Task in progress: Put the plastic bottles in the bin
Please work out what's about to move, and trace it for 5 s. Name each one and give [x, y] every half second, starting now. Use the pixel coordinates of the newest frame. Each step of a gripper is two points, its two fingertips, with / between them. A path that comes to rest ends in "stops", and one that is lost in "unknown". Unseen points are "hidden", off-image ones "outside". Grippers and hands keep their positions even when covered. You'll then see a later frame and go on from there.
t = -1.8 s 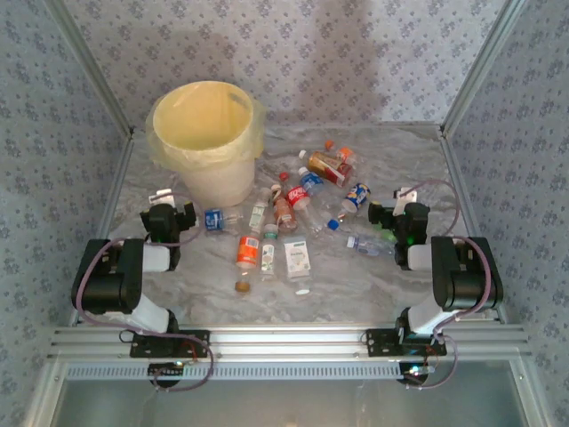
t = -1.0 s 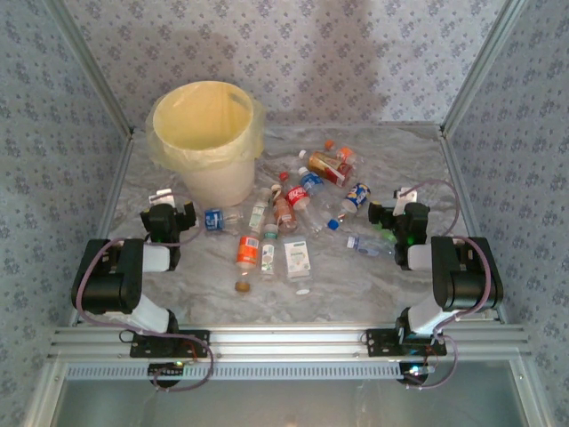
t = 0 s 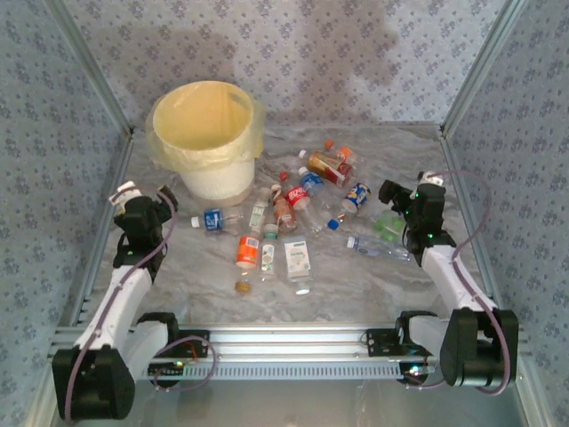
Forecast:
clear bottle with white cap: [379, 247] [379, 247] [379, 247] [377, 252] [359, 229] [337, 200] [317, 182] [296, 164] [282, 145] [236, 105] [207, 90]
robot's left gripper: [131, 209]/[159, 191] [158, 224]/[181, 204] [165, 226]/[187, 206] [165, 226]/[187, 207] [172, 212]/[197, 197] [239, 183]/[262, 190] [279, 174]/[298, 191] [291, 180]/[300, 190] [281, 172]/[292, 180] [209, 100]/[228, 101] [204, 112]/[219, 106]
robot's right gripper: [390, 184]/[419, 196] [398, 223]/[412, 251] [392, 233]/[398, 259] [387, 245]/[391, 268] [382, 238]/[387, 252] [336, 173]/[348, 180] [306, 154]/[318, 156] [294, 155]/[307, 157] [301, 149]/[326, 151] [337, 153]/[365, 157] [344, 161]/[373, 169]

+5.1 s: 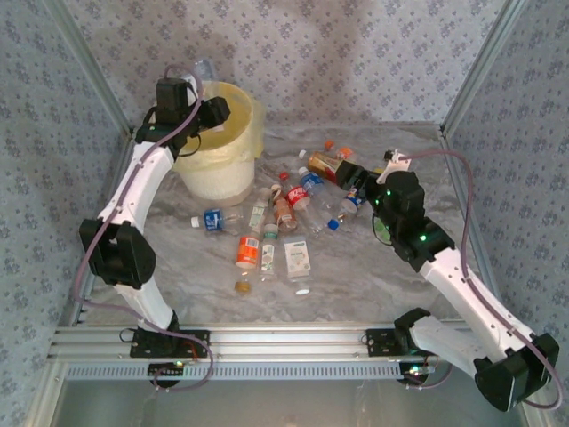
clear bottle with white cap: [210, 93] [224, 102] hidden hidden hidden hidden hidden hidden hidden hidden hidden
green-label bottle: [396, 230] [396, 230] [396, 230] [396, 230] [396, 230] [396, 230] [397, 226] [397, 203] [370, 187] [328, 181] [309, 174]
robot's left gripper: [210, 112]/[224, 107] [226, 122]/[242, 114] [225, 123]/[244, 114] [213, 115]/[236, 110] [248, 159]/[267, 170] [239, 169]/[262, 178] [239, 175]/[262, 183] [251, 178]/[273, 187] [276, 179]/[299, 189] [298, 182]/[318, 198] [302, 180]/[315, 193]
robot's right gripper: [345, 163]/[375, 171] [345, 169]/[376, 179] [369, 178]/[397, 195] [402, 213]/[412, 245] [400, 217]/[396, 248] [403, 214]/[397, 242] [403, 220]/[399, 240] [406, 202]/[405, 220] [380, 172]/[389, 184] [325, 161]/[338, 165] [304, 157]/[318, 158]

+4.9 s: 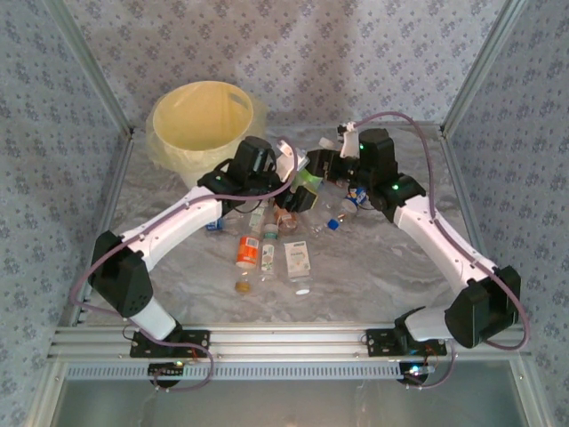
green-label bottle: [309, 174] [309, 173] [306, 171] [289, 158] [244, 110] [206, 91] [219, 106] hidden hidden hidden hidden
robot's left gripper: [300, 180]/[316, 197] [303, 180]/[314, 191] [303, 179]/[313, 190] [284, 169]/[297, 177] [235, 115]/[255, 119] [196, 107]/[215, 107] [211, 125]/[229, 125] [217, 138]/[236, 138] [214, 134]/[238, 134] [205, 123]/[238, 121] [223, 183]/[258, 188]
robot's right gripper: [305, 158]/[318, 160] [303, 156]/[319, 158] [309, 156]/[325, 161] [327, 148]/[346, 153] [343, 162]/[369, 174] [346, 166]/[373, 178] [348, 167]/[375, 179] [348, 169]/[376, 181] [347, 170]/[375, 182] [349, 170]/[378, 183] [355, 180]/[384, 193]

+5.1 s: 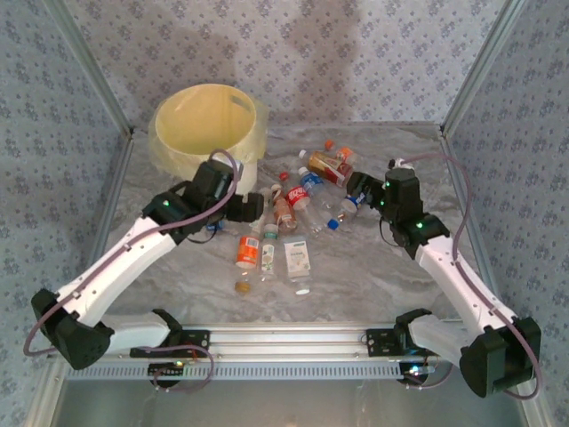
orange-label bottle with gold cap: [247, 258] [247, 258] [247, 258] [240, 252] [236, 228] [234, 178] hidden hidden hidden hidden hidden
robot's left gripper: [223, 197]/[256, 201] [229, 246]/[252, 246] [236, 249]/[255, 249] [233, 250]/[250, 250] [234, 219]/[250, 221] [231, 160]/[249, 166] [178, 84]/[203, 83] [151, 99]/[173, 95] [143, 112]/[169, 106] [144, 115]/[177, 104] [146, 146]/[175, 126]
robot's right gripper: [356, 178]/[384, 190] [356, 176]/[385, 188] [355, 176]/[384, 188] [354, 177]/[383, 189] [347, 171]/[375, 179] [327, 172]/[355, 169] [326, 174]/[354, 170] [328, 176]/[357, 172] [328, 179]/[358, 176] [331, 181]/[362, 177] [331, 180]/[363, 178]

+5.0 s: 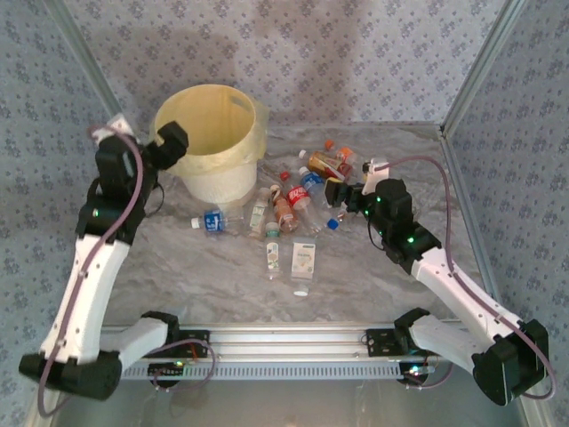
blue-label water bottle with white cap: [220, 222] [220, 222] [220, 222] [220, 222] [219, 232] [188, 237] [156, 204] [133, 151] [154, 105] hidden hidden
robot's left gripper: [147, 148]/[175, 127] [175, 231]/[189, 202] [200, 243]/[206, 214] [211, 239]/[215, 211] [212, 241]/[216, 222] [178, 239]/[188, 223] [136, 206]/[152, 191] [106, 149]/[126, 134] [135, 94]/[157, 83] [162, 98]/[183, 93] [176, 107]/[199, 103]

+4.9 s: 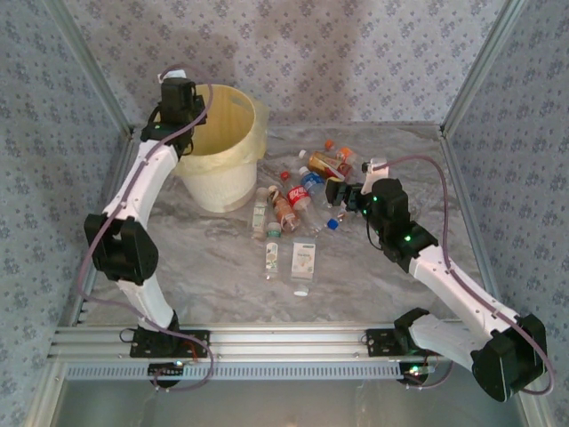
Pepsi bottle with blue cap: [354, 200] [354, 200] [354, 200] [354, 200] [354, 199] [356, 197] [354, 190] [325, 180] [311, 170] [310, 164] [303, 160]
robot's left gripper: [173, 106]/[194, 102] [180, 105]/[211, 95] [200, 110]/[227, 98] [216, 142]/[242, 136] [217, 147]/[243, 146] [219, 150]/[244, 151] [235, 151]/[260, 159] [276, 163]/[299, 173] [303, 171]/[324, 183] [311, 167]/[323, 173] [305, 165]/[314, 170]
robot's right gripper: [333, 179]/[365, 178] [336, 182]/[369, 181] [351, 198]/[381, 210] [363, 187]/[386, 204] [360, 178]/[379, 193] [364, 180]/[377, 191] [362, 155]/[377, 162] [321, 145]/[337, 146] [308, 132]/[325, 133] [306, 130]/[325, 134] [315, 121]/[337, 131]

